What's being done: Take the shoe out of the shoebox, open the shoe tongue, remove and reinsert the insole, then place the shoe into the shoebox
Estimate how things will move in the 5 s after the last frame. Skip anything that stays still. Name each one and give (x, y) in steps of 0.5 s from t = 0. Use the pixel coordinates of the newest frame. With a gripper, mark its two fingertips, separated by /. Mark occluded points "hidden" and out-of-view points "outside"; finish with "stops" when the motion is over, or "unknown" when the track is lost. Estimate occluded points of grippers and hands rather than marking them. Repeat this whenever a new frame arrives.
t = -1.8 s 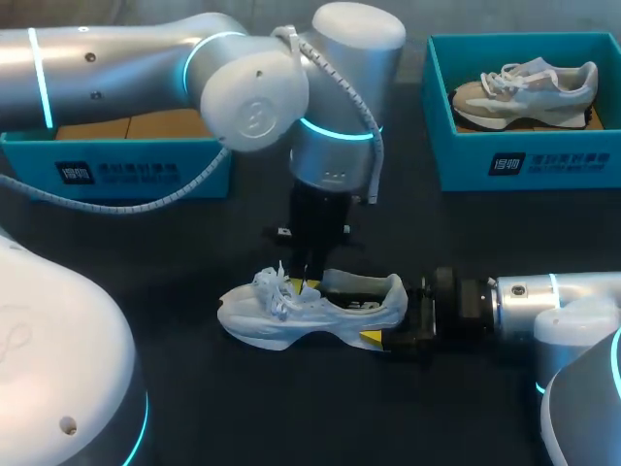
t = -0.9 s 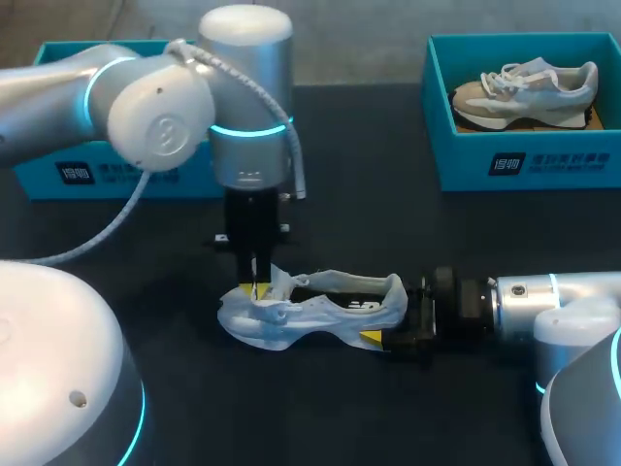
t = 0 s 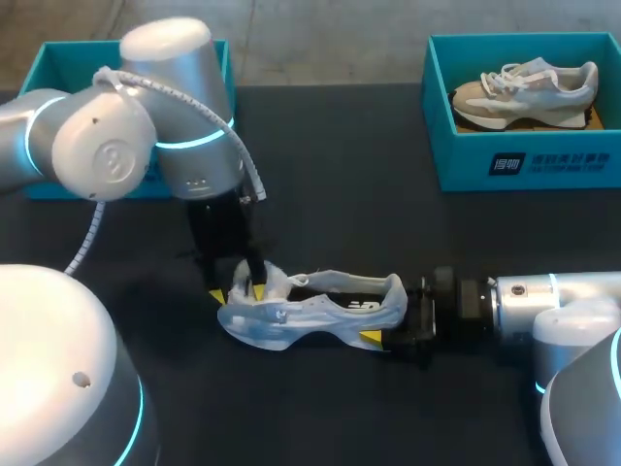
robot's left gripper: (229, 300)/(255, 297) (220, 274)/(276, 274) (256, 254)/(276, 263) (283, 257)/(284, 258) (297, 256)/(297, 256) (326, 262)/(326, 263) (342, 274)/(342, 275) (350, 289)/(350, 289) (352, 297)/(352, 298) (336, 307)/(335, 307) (330, 320)/(330, 321)

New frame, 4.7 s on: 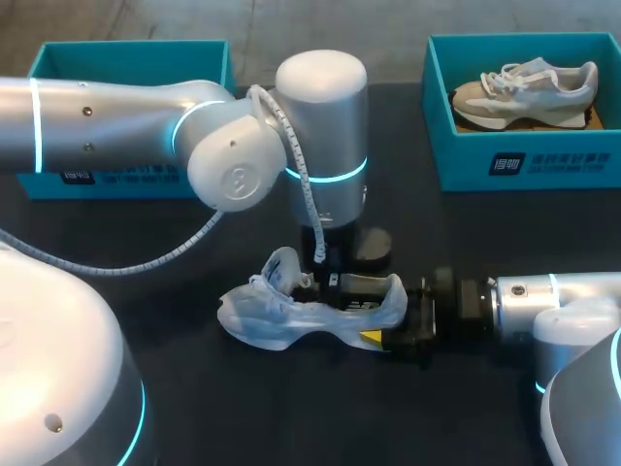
robot's left gripper: (331, 312)/(331, 312) (331, 323)/(331, 324) (335, 322)/(334, 325) (332, 312)/(329, 329) (330, 306)/(329, 322) (329, 304)/(328, 320) (330, 297)/(329, 313) (330, 298)/(330, 302) (332, 294)/(332, 298) (322, 287)/(322, 290) (325, 288)/(324, 292)

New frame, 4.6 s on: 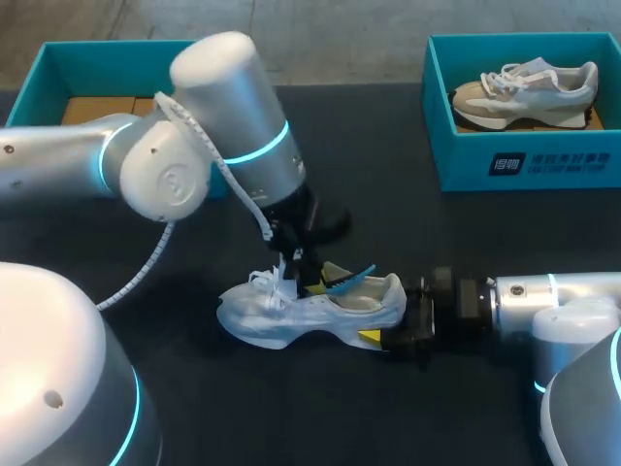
blue and black insole: (307, 301) (312, 301) (316, 302) (316, 302) (316, 302) hidden hidden hidden hidden (338, 292) (338, 292)
robot's left gripper: (321, 287)/(320, 290) (328, 284)/(326, 294) (338, 274)/(333, 294) (342, 280)/(339, 304) (354, 285)/(354, 310) (363, 282)/(365, 306) (366, 280)/(369, 305) (370, 283)/(372, 295) (377, 285)/(378, 288) (390, 274)/(390, 277) (399, 266)/(401, 279)

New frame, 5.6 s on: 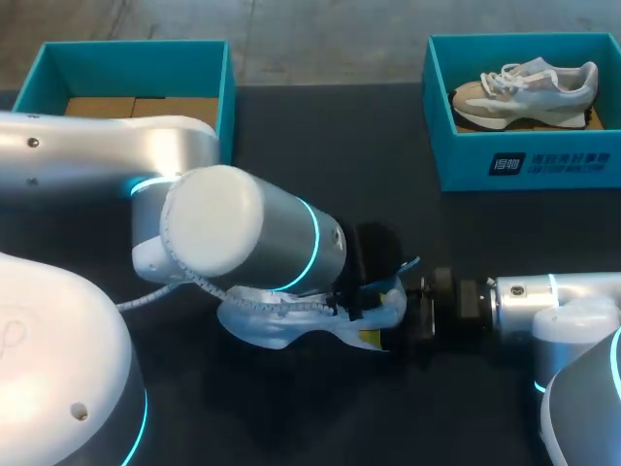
blue and black insole: (338, 291) (338, 291) (338, 291) (338, 289) (341, 284) (360, 276) (376, 258) (382, 240) (372, 228) (375, 221) (369, 206)
robot's left gripper: (372, 259)/(380, 294) (368, 265)/(375, 295) (373, 262)/(380, 287) (381, 270)/(383, 277) (382, 265)/(383, 268) (410, 262)/(411, 265) (424, 243)/(425, 246) (434, 220)/(435, 222) (413, 204)/(414, 206) (411, 199)/(412, 200) (404, 162)/(404, 164)

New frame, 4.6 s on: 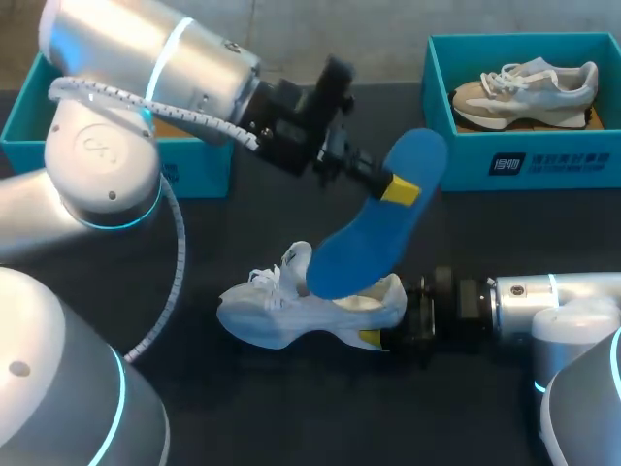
blue and black insole: (376, 219) (367, 203) (350, 193) (328, 187) (298, 188) (268, 188) stops
robot's left gripper: (416, 192)/(416, 194) (395, 156)/(395, 157) (371, 149)/(371, 151) (351, 125)/(351, 125) (321, 125)/(320, 126) (285, 132)/(284, 133) (281, 139)/(279, 140) stops
robot's right gripper: (359, 333)/(363, 297) (359, 333)/(363, 297) (359, 333)/(363, 297) (359, 333)/(363, 297) (359, 333)/(363, 297) (359, 333)/(363, 297) (359, 333)/(363, 297) (359, 335)/(363, 296) (369, 337)/(373, 294) (401, 334)/(406, 291) (419, 318)/(422, 273)

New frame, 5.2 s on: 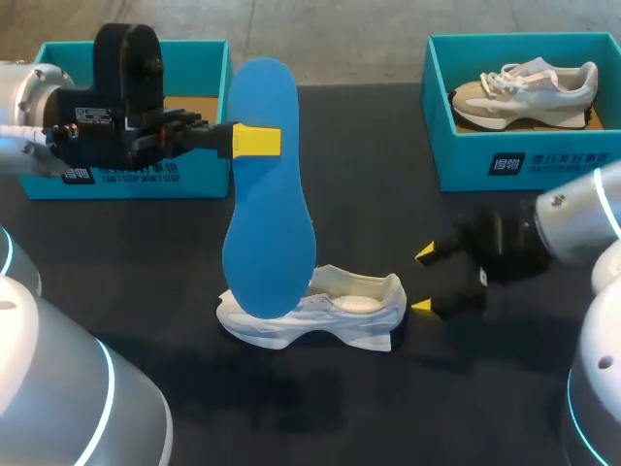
white sneaker: (311, 309) (311, 309) (311, 309) (311, 309) (311, 309) (311, 309) (311, 309) (311, 309) (311, 308) (310, 305) (310, 296)
robot's right gripper: (416, 309)/(419, 264) (400, 294)/(404, 250) (383, 285)/(387, 243) (373, 289)/(379, 247) (365, 292)/(371, 250) (364, 301)/(370, 259) (360, 293)/(364, 251) (350, 300)/(353, 260) (347, 300)/(349, 281) (346, 292)/(346, 291) (345, 285)/(346, 284)

